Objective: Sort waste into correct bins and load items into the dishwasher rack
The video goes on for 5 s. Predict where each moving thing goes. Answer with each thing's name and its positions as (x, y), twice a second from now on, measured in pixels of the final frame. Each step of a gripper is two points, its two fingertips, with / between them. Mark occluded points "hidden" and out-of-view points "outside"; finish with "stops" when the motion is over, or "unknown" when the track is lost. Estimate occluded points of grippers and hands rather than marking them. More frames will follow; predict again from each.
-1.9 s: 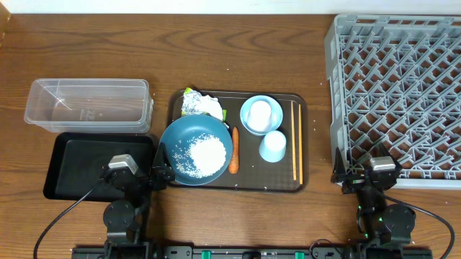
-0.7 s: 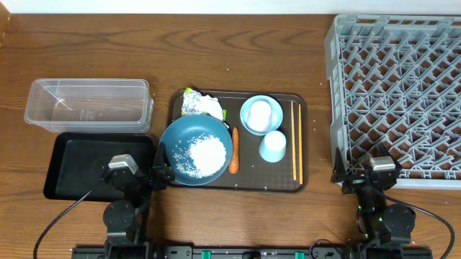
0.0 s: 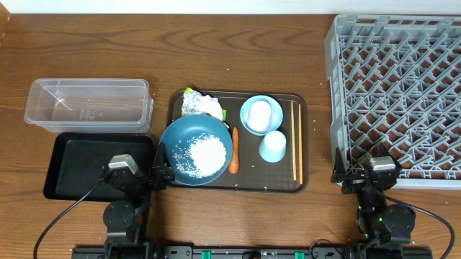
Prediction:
robot's left gripper: (129, 150)/(162, 145) (129, 150)/(162, 145) (129, 150)/(162, 145) (129, 150)/(162, 145) (129, 150)/(162, 145) (159, 148)/(184, 150) (175, 165)/(198, 168) (177, 165)/(202, 165) (182, 176)/(203, 166) (172, 175)/(205, 164) (185, 171)/(219, 163)

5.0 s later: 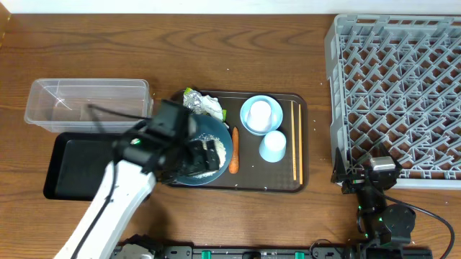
robot's left gripper: (185, 171)/(219, 163) (186, 173)/(221, 179) (193, 167)/(227, 178) (191, 166)/(224, 177) (193, 168)/(225, 178) (197, 167)/(228, 174) (193, 171)/(224, 179) (195, 170)/(224, 180) (196, 172)/(217, 180) (200, 173)/(214, 179) (204, 177)/(207, 178)

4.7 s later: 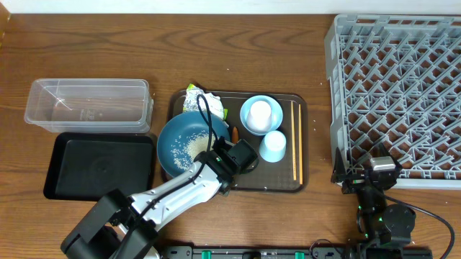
dark blue plate: (194, 147) (185, 150) (177, 154) (178, 154) (178, 154) (178, 154) (178, 154) (178, 154) (178, 154) (175, 153) (175, 152)
white rice: (202, 152) (194, 153) (187, 154) stops
black rectangular bin: (100, 167) (95, 168) (91, 168) stops
robot's left gripper: (202, 174)/(212, 178) (205, 175)/(207, 176) (208, 166)/(209, 167) (199, 164)/(221, 171) (196, 171)/(224, 182) (194, 171)/(224, 183) (193, 167)/(221, 180) (200, 167)/(219, 176) (203, 169)/(210, 172) (204, 169)/(205, 169) (205, 168)/(206, 168)

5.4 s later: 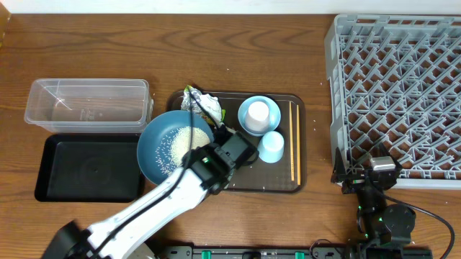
dark blue plate: (176, 148) (155, 145) (122, 145) (101, 141) (93, 143) (85, 140) (82, 141) (80, 146) (82, 144) (79, 149) (80, 153)
white rice: (189, 147) (164, 147) (122, 159) hidden (105, 163) (95, 163) (93, 166) (94, 174) (96, 178) stops
robot's left gripper: (209, 162)/(210, 162) (189, 156)/(190, 156) (163, 146)/(164, 146) (143, 131)/(143, 131) (122, 123)/(123, 122) (99, 120)/(99, 120) (94, 120)/(94, 119) (80, 124)/(80, 124) (75, 124)/(75, 123) (66, 132)/(66, 132) (62, 135)/(61, 135)

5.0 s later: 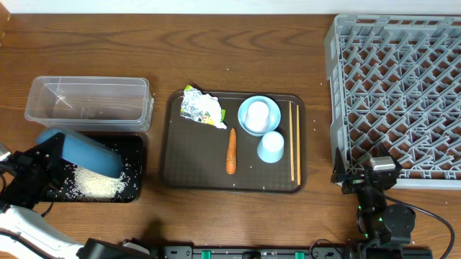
dark blue plate: (80, 153) (76, 150) (80, 150) (86, 170) (119, 151) (160, 163) (174, 152) (183, 139) (187, 140) (190, 140) (193, 140)
robot's left gripper: (62, 135)/(61, 135) (60, 135)/(59, 135) (64, 136)/(63, 135) (79, 148)/(79, 147) (121, 136)/(122, 136) (181, 153)/(181, 152) (206, 149)/(207, 149) (213, 146)/(214, 146) (211, 144)/(221, 145) (199, 145)/(222, 147) (199, 159)/(221, 161)

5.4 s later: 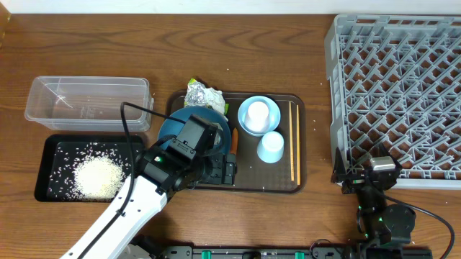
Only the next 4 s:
robot's left gripper: (203, 168)/(235, 170) (208, 176)/(242, 177) stops
robot's right gripper: (338, 148)/(378, 145) (338, 148)/(378, 145) (338, 148)/(378, 145) (338, 148)/(378, 145) (327, 151)/(362, 145) (304, 174)/(312, 166) (306, 167)/(319, 163) (291, 144)/(321, 147) (266, 140)/(299, 136)

